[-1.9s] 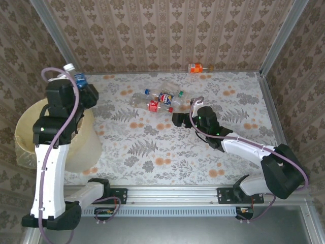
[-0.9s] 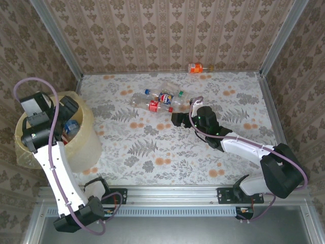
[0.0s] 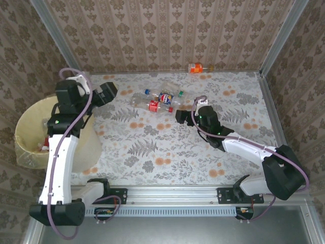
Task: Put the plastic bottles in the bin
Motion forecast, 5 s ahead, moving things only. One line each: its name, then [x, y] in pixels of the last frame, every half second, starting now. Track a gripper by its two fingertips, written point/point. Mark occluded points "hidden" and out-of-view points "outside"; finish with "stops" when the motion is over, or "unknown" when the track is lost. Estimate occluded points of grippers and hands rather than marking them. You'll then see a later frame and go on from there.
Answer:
clear bottle with green cap: [173, 89] [173, 89] [173, 89] [173, 89] [175, 89] [177, 91] [181, 95] [175, 99] [169, 98] [164, 98] [140, 92]
red-label Coca-Cola bottle: [151, 105] [151, 105] [151, 105] [151, 105] [149, 110] [146, 114] [143, 116] stops
Pepsi bottle with blue cap: [165, 98] [165, 98] [165, 98] [165, 98] [161, 101] stops
robot's left gripper: [96, 93]/[112, 84] [121, 90]/[138, 84] [120, 89]/[137, 84] [119, 91]/[137, 86] [121, 92]/[138, 88] [123, 94]/[140, 90] [135, 100]/[148, 94] [161, 102]/[171, 98] [166, 100]/[176, 95] [165, 95]/[172, 92] [139, 87]/[147, 85]
robot's right gripper: [180, 108]/[196, 108] [195, 97]/[212, 101] [190, 87]/[205, 87] [181, 89]/[191, 86] [177, 99]/[185, 96] [182, 103]/[187, 101] [188, 106]/[195, 104] [178, 114]/[184, 113] [169, 112]/[174, 110] [164, 114]/[171, 111] [173, 105]/[188, 99]

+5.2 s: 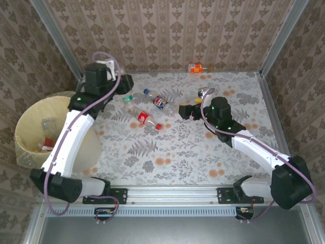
clear bottle with green cap: [122, 85] hidden [58, 132] stops
red-label Coca-Cola bottle: [143, 116] [143, 116] [143, 116] [143, 116] [143, 116] [143, 116] [143, 116] [143, 116] [143, 117] [136, 113] [106, 98]
robot's left gripper: [119, 79]/[129, 77] [62, 86]/[76, 82] [30, 105]/[45, 99] [31, 112]/[55, 102] [83, 90]/[106, 84] [122, 100]/[140, 94] [131, 118]/[145, 108] [132, 118]/[145, 108] [137, 117]/[146, 109] [131, 107]/[139, 103] [91, 78]/[103, 74]
robot's right gripper: [181, 102]/[196, 98] [182, 102]/[198, 98] [179, 99]/[194, 94] [179, 99]/[195, 95] [181, 97]/[197, 95] [186, 101]/[203, 100] [188, 103]/[205, 101] [190, 105]/[208, 103] [191, 106]/[209, 104] [191, 106]/[209, 104] [188, 104]/[205, 103]

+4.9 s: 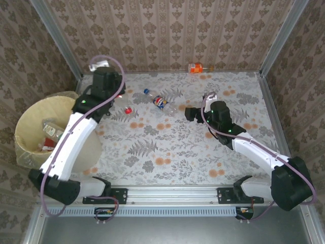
red-label Coca-Cola bottle: [117, 96] [59, 107] [61, 122] [62, 124] [63, 123] [62, 123] stops
Pepsi bottle with blue cap: [160, 102] [160, 102] [160, 102] [160, 102] [160, 102] [159, 103] [165, 100] [170, 90] [169, 87] [152, 86] [101, 90]
robot's left gripper: [106, 82]/[117, 78] [31, 96]/[45, 87] [39, 127]/[55, 114] [45, 125]/[62, 111] [50, 119]/[68, 104] [48, 112]/[67, 97] [93, 88]/[111, 84] [147, 82]/[161, 81] [164, 80]/[175, 77] [158, 80]/[166, 78] [82, 72]/[91, 66]
robot's right gripper: [189, 105]/[206, 104] [185, 102]/[202, 100] [184, 101]/[201, 99] [183, 101]/[200, 100] [170, 96]/[186, 94] [160, 109]/[173, 103] [170, 113]/[178, 109] [174, 103]/[184, 100] [167, 100]/[175, 97] [163, 102]/[176, 96] [167, 100]/[182, 92]

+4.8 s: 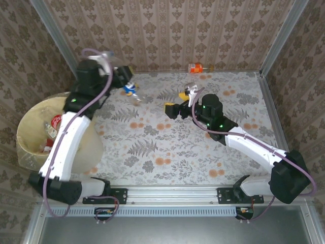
Pepsi bottle with blue cap: [127, 82] [62, 101] [49, 119] [42, 128] [40, 131] [38, 134] stops
robot's left gripper: [120, 71]/[129, 68] [43, 91]/[53, 82] [28, 113]/[38, 103] [26, 129]/[42, 113] [23, 118]/[43, 99] [48, 124]/[65, 108] [51, 92]/[75, 80] [114, 66]/[134, 62] [144, 58]/[159, 54] [158, 53]/[170, 50] [161, 58]/[171, 55]
robot's right gripper: [166, 100]/[181, 92] [167, 103]/[182, 97] [165, 104]/[180, 97] [165, 106]/[180, 99] [164, 107]/[179, 100] [164, 107]/[179, 100] [171, 97]/[187, 93] [198, 75]/[212, 81] [209, 63]/[221, 71] [210, 55]/[220, 63] [211, 57]/[218, 67]

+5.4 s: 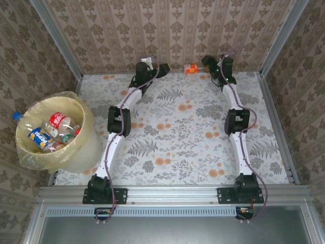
orange-label bottle: [196, 69] [172, 71] [153, 76] [143, 81] [137, 84] [127, 82] [112, 77] [98, 72] [88, 85] [79, 97] [71, 110]
robot's left gripper: [159, 67]/[169, 63] [155, 67]/[164, 62] [142, 73]/[151, 66] [132, 82]/[143, 73] [133, 92]/[145, 85] [133, 92]/[141, 89] [132, 86]/[141, 84] [95, 85]/[106, 82] [56, 107]/[68, 101] [52, 113]/[74, 100] [57, 96]/[77, 84]
robot's right gripper: [204, 57]/[210, 66] [174, 66]/[182, 72] [154, 73]/[162, 77] [144, 80]/[152, 82] [153, 79]/[163, 82] [178, 73]/[193, 72] [194, 97]/[211, 97] [193, 85]/[209, 86] [192, 84]/[207, 84] stops

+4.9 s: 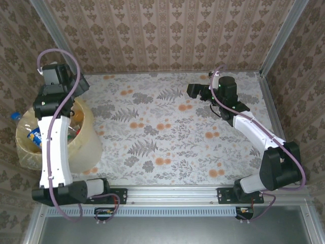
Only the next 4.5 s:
red-label Coca-Cola bottle: [60, 121] hidden [56, 128] [55, 127] [54, 128] [55, 128] [56, 124] [56, 123] stops
Pepsi bottle with blue cap: [36, 136] [30, 143] [30, 141] [30, 140] [30, 139] [37, 135] [41, 135] stops
orange-label bottle: [71, 107] [73, 120] [69, 121] [68, 122] [67, 122] [69, 122] [70, 120] [70, 119] stops
robot's left gripper: [55, 92]/[76, 79] [58, 114]/[76, 99] [43, 108]/[63, 91] [48, 112]/[65, 96] [25, 121]/[45, 101] [26, 134]/[41, 114] [35, 129]/[50, 110] [39, 104]/[59, 88] [114, 85]/[133, 86] [101, 106]/[120, 106]
robot's right gripper: [190, 83]/[205, 84] [190, 84]/[205, 85] [189, 84]/[204, 85] [188, 83]/[203, 84] [186, 84]/[202, 85] [186, 85]/[201, 86] [186, 85]/[202, 86] [188, 84]/[204, 85] [221, 93]/[239, 99] [221, 112]/[239, 115]

